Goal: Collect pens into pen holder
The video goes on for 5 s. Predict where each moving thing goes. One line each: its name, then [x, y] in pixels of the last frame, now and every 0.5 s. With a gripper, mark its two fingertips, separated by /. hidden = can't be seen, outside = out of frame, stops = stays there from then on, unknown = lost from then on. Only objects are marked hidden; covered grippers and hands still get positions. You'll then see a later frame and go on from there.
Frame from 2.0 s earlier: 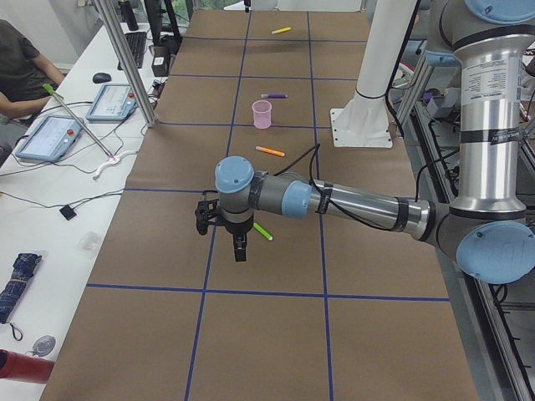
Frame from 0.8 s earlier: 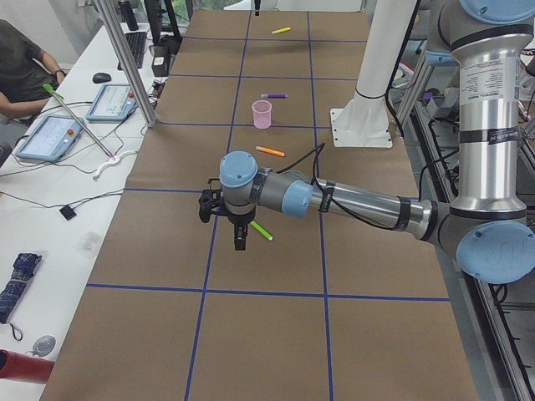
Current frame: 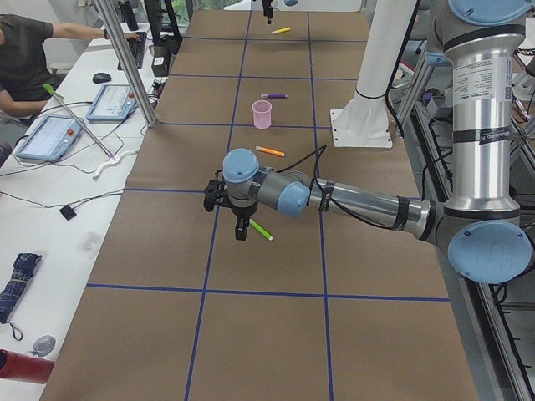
yellow pen: [281, 30] [281, 30] [281, 30] [281, 30] [281, 30] [281, 30] [279, 30] [278, 30] [275, 31] [259, 38] [242, 45]
robot's left gripper: [243, 236]/[248, 211] [243, 235]/[248, 210] [242, 234]/[248, 209] [242, 234]/[248, 208] [242, 233]/[248, 208] [243, 234]/[248, 209] [243, 235]/[248, 210] [243, 235]/[248, 209] [238, 226]/[245, 202] [233, 206]/[240, 185] [234, 204]/[242, 185]
robot's right gripper: [270, 25]/[266, 18] [271, 29]/[266, 23] [273, 31]/[268, 26] [280, 32]/[276, 27] [281, 32]/[278, 29] [282, 33]/[279, 30] [283, 33]/[280, 31] [283, 33]/[282, 32] [276, 31]/[275, 30] [252, 24]/[252, 22] [233, 40]/[234, 40]

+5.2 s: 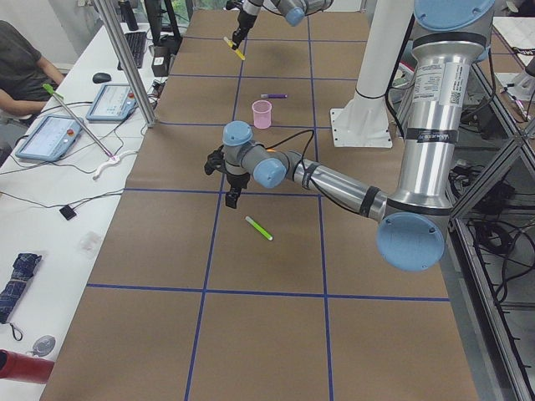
yellow pen: [234, 48] [241, 66] [249, 83] [256, 100] [258, 107] [260, 111] stops
green pen: [259, 228] [259, 228] [259, 228] [259, 228] [259, 228] [259, 228] [259, 228] [259, 228] [259, 225] [259, 218] [259, 210]
robot's left gripper: [234, 208]/[244, 190] [233, 215]/[245, 198] [232, 217]/[244, 200] [231, 221]/[243, 204] [237, 224]/[250, 209] [244, 225]/[258, 213] [245, 230]/[259, 221] [245, 232]/[257, 224] [246, 232]/[257, 224] [250, 232]/[259, 225] [254, 227]/[257, 224]
robot's right gripper: [235, 52]/[236, 51] [243, 78]/[245, 77] [250, 92]/[252, 91] [257, 98]/[259, 96] [258, 90]/[264, 84] [251, 73]/[255, 63] [249, 62]/[251, 52] stops

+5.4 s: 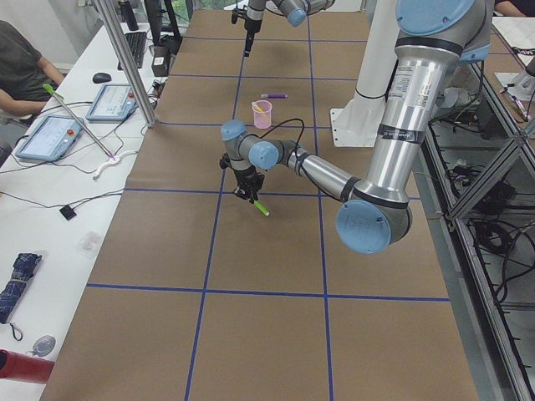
green pen: [258, 205] [249, 149] [249, 122] [251, 102] [256, 96] [258, 104] [260, 112] stops
robot's left gripper: [253, 204]/[256, 202] [243, 148]/[246, 146] [244, 111]/[247, 109] [243, 97]/[246, 95] [249, 92]/[251, 90] [252, 95]/[257, 90] [239, 98]/[251, 86] [221, 126]/[235, 112] [216, 136]/[231, 122] stops
robot's right gripper: [247, 58]/[249, 48] [244, 52]/[245, 41] [241, 47]/[242, 37] [239, 44]/[241, 35] [239, 44]/[240, 35] [239, 44]/[241, 36] [241, 56]/[243, 48] [253, 77]/[256, 70] [269, 93]/[272, 85] [274, 99]/[276, 91] [275, 100]/[276, 95]

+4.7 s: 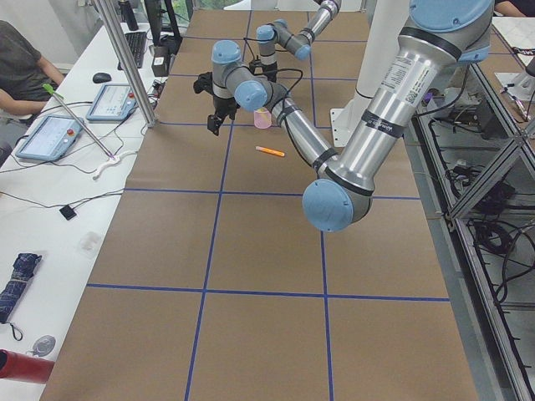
robot's left gripper: [216, 135]/[231, 121] [216, 134]/[231, 120] [217, 134]/[232, 120] [217, 134]/[232, 120] [218, 137]/[233, 123] [218, 140]/[233, 126] [225, 139]/[238, 124] [246, 138]/[258, 124] [257, 147]/[267, 135] [262, 152]/[271, 142] [264, 154]/[272, 144]
robot's right gripper: [274, 99]/[275, 92] [275, 100]/[276, 95] [274, 97]/[274, 95] [262, 85]/[263, 83] [255, 83]/[257, 81] [255, 92]/[257, 91] [257, 95]/[261, 92] [258, 76]/[264, 67] [249, 46]/[252, 38] [248, 35]/[250, 27] [249, 34]/[250, 27]

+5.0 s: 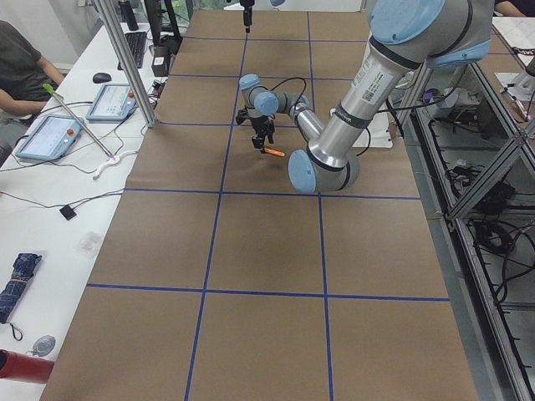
orange pen: [270, 151] [270, 151] [269, 151] [268, 147] [264, 124] [260, 102] [257, 90] [260, 97] [262, 104] [263, 109] hidden
robot's left gripper: [264, 154]/[272, 144] [265, 154]/[271, 147] [266, 154]/[271, 148] [266, 149]/[268, 147] [259, 125]/[261, 123] [251, 90]/[252, 88] [256, 90]/[258, 88] [256, 94]/[258, 93] [253, 95]/[259, 89] [239, 100]/[249, 92] [218, 154]/[231, 139]
robot's right gripper: [249, 34]/[250, 27] [249, 34]/[250, 27] [249, 34]/[250, 27] [248, 33]/[250, 26] [247, 32]/[249, 25] [247, 30]/[249, 23] [246, 30]/[249, 23] [247, 30]/[249, 23] [246, 29]/[249, 23] [242, 22]/[244, 15] [240, 7]/[241, 0]

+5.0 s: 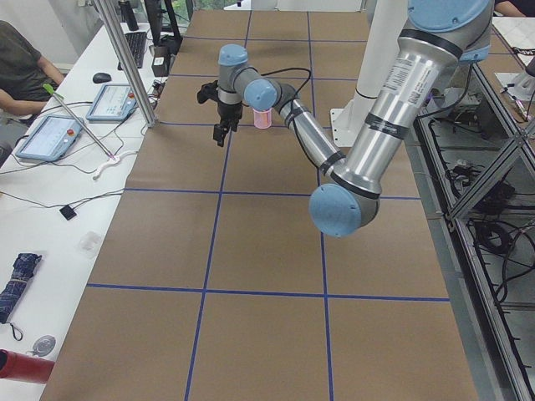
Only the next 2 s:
robot's left gripper: [221, 147]/[233, 133] [218, 217]/[227, 193] [223, 255]/[228, 227] [220, 265]/[225, 236] [220, 267]/[225, 238]

